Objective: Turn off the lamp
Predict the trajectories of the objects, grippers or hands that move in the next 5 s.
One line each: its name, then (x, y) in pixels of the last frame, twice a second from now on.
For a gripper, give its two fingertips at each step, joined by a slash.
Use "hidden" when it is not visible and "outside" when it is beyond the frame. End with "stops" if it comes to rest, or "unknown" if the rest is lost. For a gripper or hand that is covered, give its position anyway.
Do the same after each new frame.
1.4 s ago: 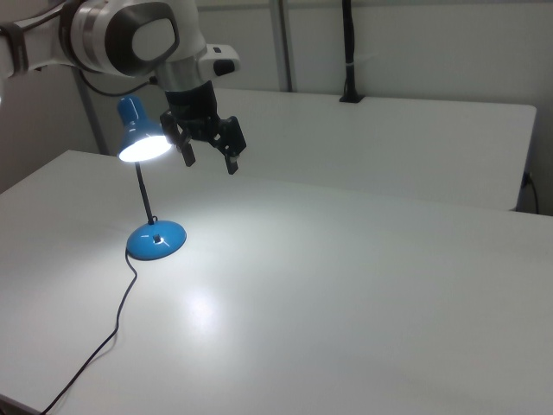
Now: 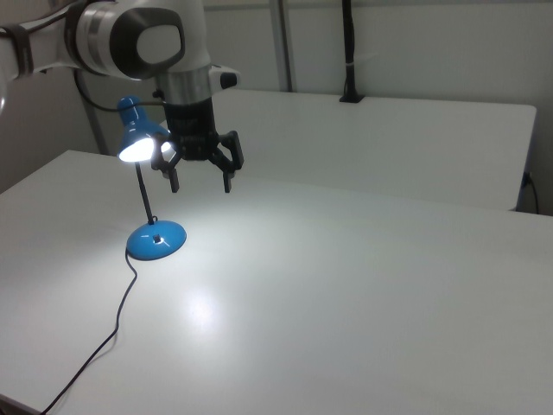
gripper: (227, 190)/(180, 191) (223, 228)/(184, 228) (177, 241)/(176, 240) (154, 238)/(153, 238) (162, 242)/(162, 242) stops

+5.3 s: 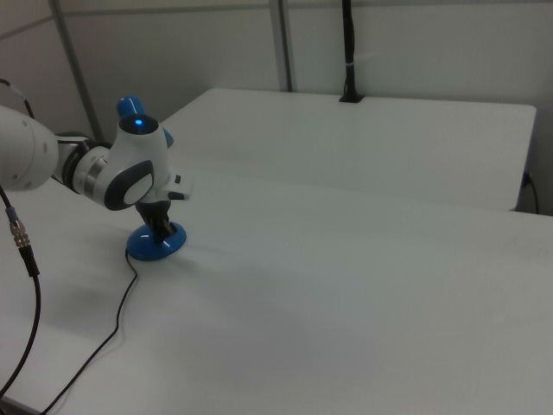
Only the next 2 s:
gripper: (160, 241)/(160, 240) (162, 250)/(162, 249) (180, 271)/(174, 266) (219, 225)/(186, 210) (232, 170)/(193, 164)

